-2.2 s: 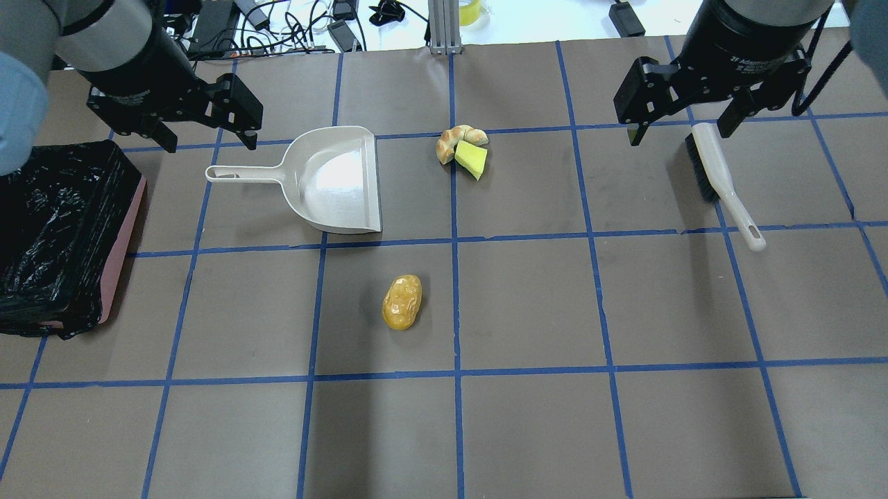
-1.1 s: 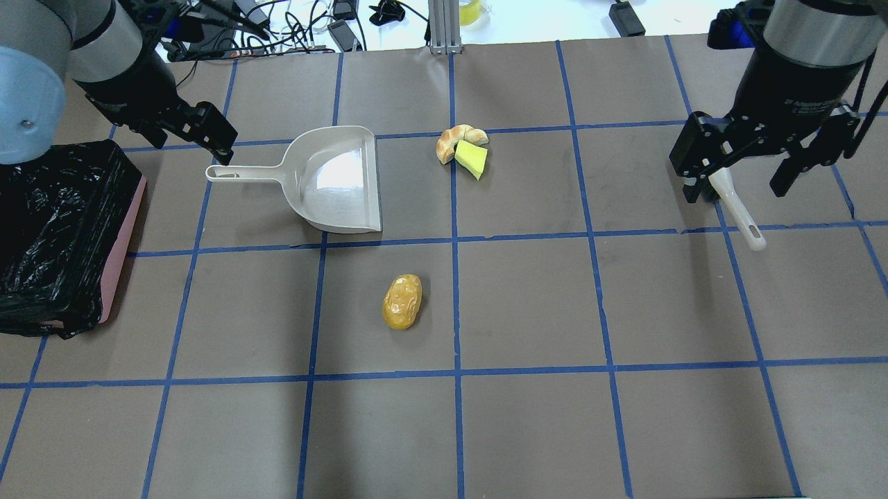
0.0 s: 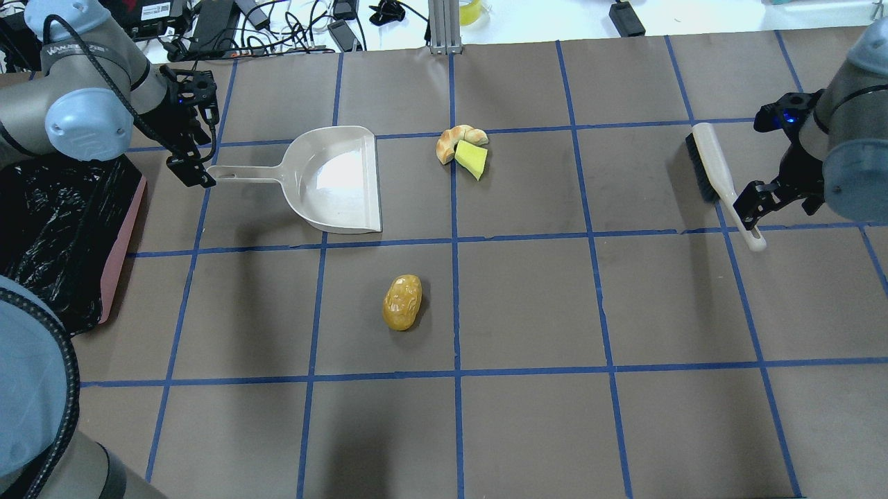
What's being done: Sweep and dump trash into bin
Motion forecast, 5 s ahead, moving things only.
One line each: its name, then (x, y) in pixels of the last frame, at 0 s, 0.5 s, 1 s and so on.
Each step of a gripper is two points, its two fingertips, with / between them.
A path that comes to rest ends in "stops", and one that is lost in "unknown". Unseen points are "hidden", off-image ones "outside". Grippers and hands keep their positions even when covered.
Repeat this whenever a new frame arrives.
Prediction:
white brush with black bristles: (721, 180) (721, 180) (721, 180) (721, 179) (721, 176) (709, 167) (598, 200) (546, 193) (504, 178) (470, 171) (409, 192)
curved croissant piece: (459, 141) (459, 141) (459, 141) (459, 141) (459, 141) (459, 141) (459, 141) (454, 142) (447, 142) (434, 143) hidden
yellow sponge wedge: (472, 159) (472, 159) (472, 159) (472, 159) (472, 159) (472, 159) (472, 159) (465, 159) (456, 159) (446, 161) (383, 178)
robot's left gripper: (207, 147)/(212, 186) (218, 151)/(218, 189) (227, 163)/(229, 198) (237, 174)/(237, 193) (244, 175)/(244, 189) (248, 173)/(248, 188) stops
robot's right gripper: (748, 223)/(805, 210) (728, 233)/(776, 223) (727, 236)/(767, 228) (739, 236)/(754, 233) (743, 229)/(759, 226) (695, 230)/(711, 225) (594, 259)/(611, 256) (541, 238)/(556, 235) (517, 209)/(532, 206) (466, 228)/(480, 225) (393, 253)/(407, 251)

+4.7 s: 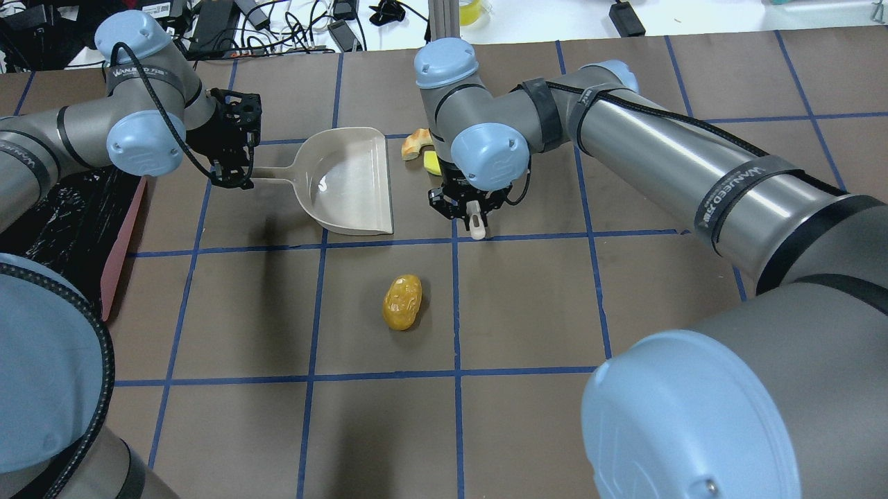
beige dustpan: (326, 180) (326, 180) (320, 190) (306, 221) (302, 257) (297, 276) (296, 280) (294, 279) (294, 278) stops
white brush with black bristles: (459, 175) (362, 208) (370, 199) (439, 185) (480, 259) (461, 330) (391, 332) (335, 311) (332, 293) (365, 277) (398, 262)
curved croissant piece: (423, 143) hidden hidden (324, 206) (320, 240) (316, 259) (311, 262) hidden hidden hidden hidden
yellow sponge wedge: (438, 164) (331, 192) (312, 204) (302, 232) (299, 268) (295, 288) (293, 292) (285, 293) (282, 293) (289, 291) (296, 288)
robot's left gripper: (251, 175)/(251, 189) (252, 175)/(251, 189) (246, 180)/(244, 194) (223, 203)/(219, 218) (217, 250)/(214, 267) (211, 266)/(207, 283) (211, 266)/(208, 283) (210, 265)/(207, 282) (209, 263)/(206, 281) (210, 262)/(207, 279) (219, 262)/(216, 279)
robot's right gripper: (433, 241)/(447, 239) (361, 265)/(376, 263) (369, 251)/(384, 249) (447, 235)/(464, 233) (491, 333)/(509, 335) (440, 419)/(458, 425) (382, 405)/(399, 409) (325, 367)/(342, 370) (321, 359)/(338, 361) (358, 357)/(375, 357) (415, 321)/(433, 320)

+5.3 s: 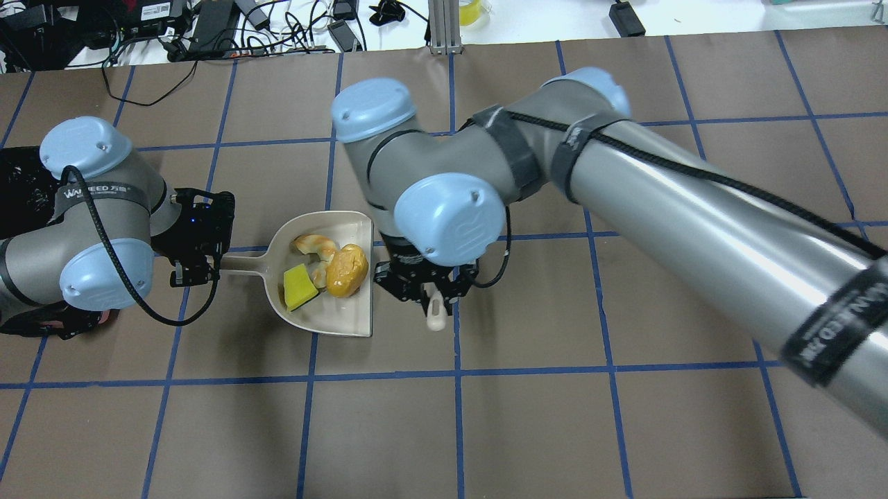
beige dustpan: (301, 272) (271, 229) (241, 187) (177, 149) (96, 145) (50, 166) (24, 198) (1, 218) hidden hidden hidden
white brush with black bristles: (418, 252) (529, 217) (641, 182) (704, 166) (716, 174) stops
curved croissant piece: (318, 255) (283, 212) (249, 170) (179, 135) (100, 133) (52, 155) (19, 187) hidden hidden hidden (58, 216)
yellow sponge wedge: (300, 287) (270, 249) (240, 212) (179, 178) (98, 173) (45, 192) (15, 216) hidden hidden hidden hidden
golden potato: (347, 270) (313, 224) (278, 177) (209, 138) (123, 151) (71, 184) (33, 213) (2, 220) (15, 239) hidden hidden
robot's left gripper: (220, 260)/(218, 277) (214, 249)/(214, 266) (174, 218)/(175, 234) (92, 199)/(97, 215) (17, 220)/(24, 232) outside outside outside outside outside outside
robot's right gripper: (474, 286)/(493, 286) (592, 236)/(611, 234) (685, 224)/(703, 222) (725, 222)/(742, 219) (733, 233)/(750, 231) (734, 235)/(750, 232) (726, 231)/(756, 226) (725, 221)/(770, 211) (738, 185)/(798, 171) (751, 145)/(825, 137) (660, 146)/(748, 146)

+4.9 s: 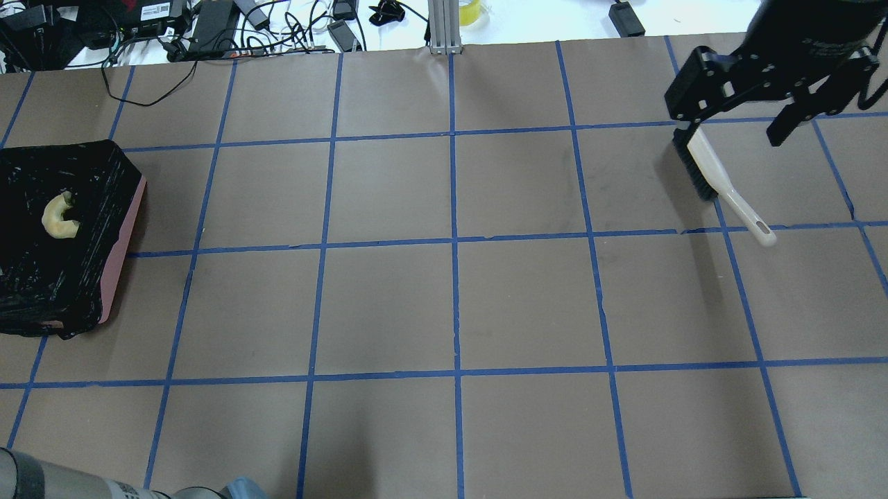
beige dustpan: hidden hidden hidden (4, 191) (67, 172) (162, 143) (244, 153) (291, 166) (294, 170) (297, 173) (300, 176)
yellow sponge wedge: hidden hidden (18, 226) (14, 256) (13, 266) (13, 266) (13, 266) (13, 266) hidden hidden hidden
robot's left gripper: outside outside outside outside outside (56, 141)/(55, 159) (164, 140)/(161, 156) (213, 148)/(209, 163) (227, 156)/(223, 170) (228, 157)/(225, 171) (231, 148)/(224, 175)
robot's right gripper: (685, 141)/(771, 139) (631, 140)/(718, 140) (622, 110)/(704, 109) (621, 114)/(703, 113) stops

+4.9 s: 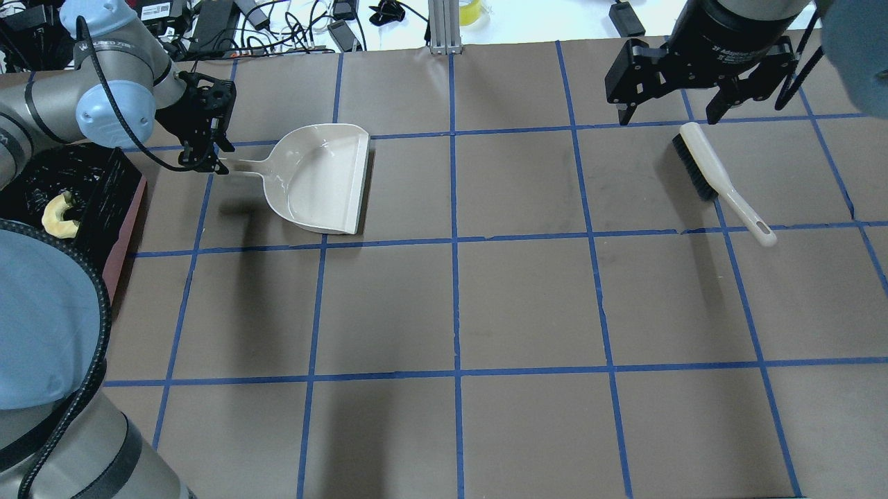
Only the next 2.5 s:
robot's left gripper: (231, 153)/(225, 175) (224, 130)/(218, 165) (233, 104)/(237, 141) (219, 112)/(240, 147) (188, 133)/(240, 152) (178, 152)/(246, 151)

